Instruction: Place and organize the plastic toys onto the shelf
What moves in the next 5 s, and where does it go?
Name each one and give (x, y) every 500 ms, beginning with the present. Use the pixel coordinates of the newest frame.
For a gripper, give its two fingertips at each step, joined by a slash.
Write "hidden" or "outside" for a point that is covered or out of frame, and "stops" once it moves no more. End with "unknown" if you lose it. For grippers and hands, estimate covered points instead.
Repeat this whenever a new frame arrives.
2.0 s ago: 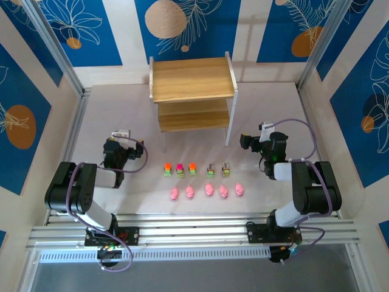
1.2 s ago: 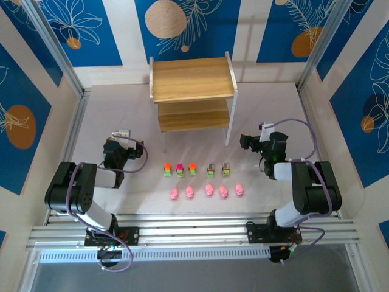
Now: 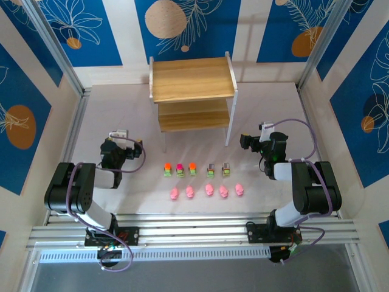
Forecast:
robot's left gripper: (117, 138)/(137, 140) (113, 143)/(134, 144) (116, 137)/(139, 140) (122, 141)/(146, 145) (126, 148)/(150, 152) (131, 156)/(155, 161) (132, 159)/(155, 164) stops
robot's right gripper: (245, 134)/(264, 132) (244, 137)/(263, 135) (245, 134)/(265, 132) (249, 130)/(270, 132) (250, 128)/(272, 132) (232, 147)/(255, 145) (231, 170)/(251, 168) (235, 177)/(251, 176) (233, 183)/(246, 183) (233, 186)/(245, 187) (234, 190)/(246, 191)

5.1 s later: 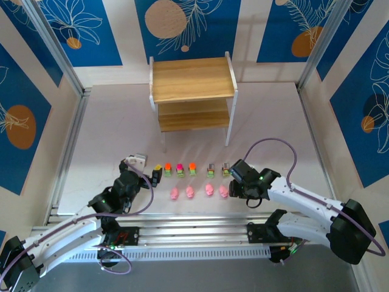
robot's right gripper: (234, 190)/(246, 191) (234, 190)/(246, 191) (231, 189)/(243, 190) (233, 189)/(244, 191) (235, 190)/(243, 191) (238, 187)/(243, 188) (239, 177)/(244, 179) (233, 177)/(244, 180) (237, 181)/(248, 184) (236, 177)/(247, 180) (237, 174)/(246, 176)

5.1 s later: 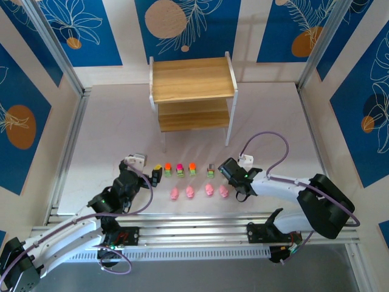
robot's left gripper: (135, 159)/(157, 165) (134, 159)/(157, 164) (135, 159)/(157, 165) (139, 160)/(161, 167) (145, 161)/(166, 169) (148, 161)/(168, 170) (149, 160)/(169, 169) (155, 160)/(173, 170) stops
robot's right gripper: (237, 174)/(246, 176) (236, 175)/(244, 177) (237, 175)/(242, 176) (238, 170)/(242, 171) (230, 154)/(234, 154) (220, 140)/(225, 140) (213, 128)/(218, 128) (213, 125)/(217, 124) (213, 122)/(218, 121) (213, 120)/(218, 119) (214, 118)/(219, 118)

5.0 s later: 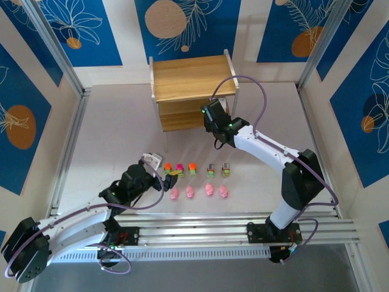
robot's right gripper: (214, 118)/(219, 118) (213, 117)/(220, 117) (212, 117)/(222, 117) (212, 119)/(223, 119) (213, 119)/(221, 119) (217, 118)/(222, 118) (217, 116)/(223, 116) (215, 116)/(224, 116) (213, 117)/(223, 116) (215, 126)/(225, 126) (214, 145)/(225, 144)

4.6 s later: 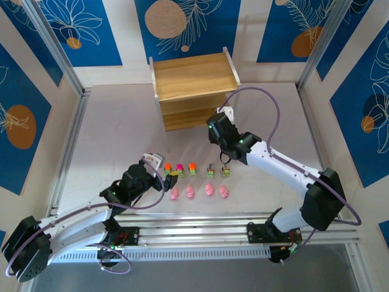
robot's right gripper: (215, 128)/(225, 128) (214, 150)/(225, 148) (215, 170)/(228, 167) (218, 184)/(229, 180) (222, 189)/(233, 186) (221, 191)/(232, 188) (220, 191)/(231, 188) (220, 192)/(231, 190) stops

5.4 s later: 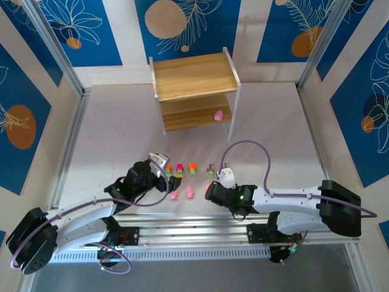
robot's right gripper: (222, 189)/(227, 187) (218, 179)/(222, 178) (214, 162)/(219, 161) (211, 143)/(216, 142) (208, 128)/(213, 128) (207, 122)/(212, 121) (205, 121)/(210, 120) (204, 118)/(209, 117) (206, 117)/(211, 117) stops

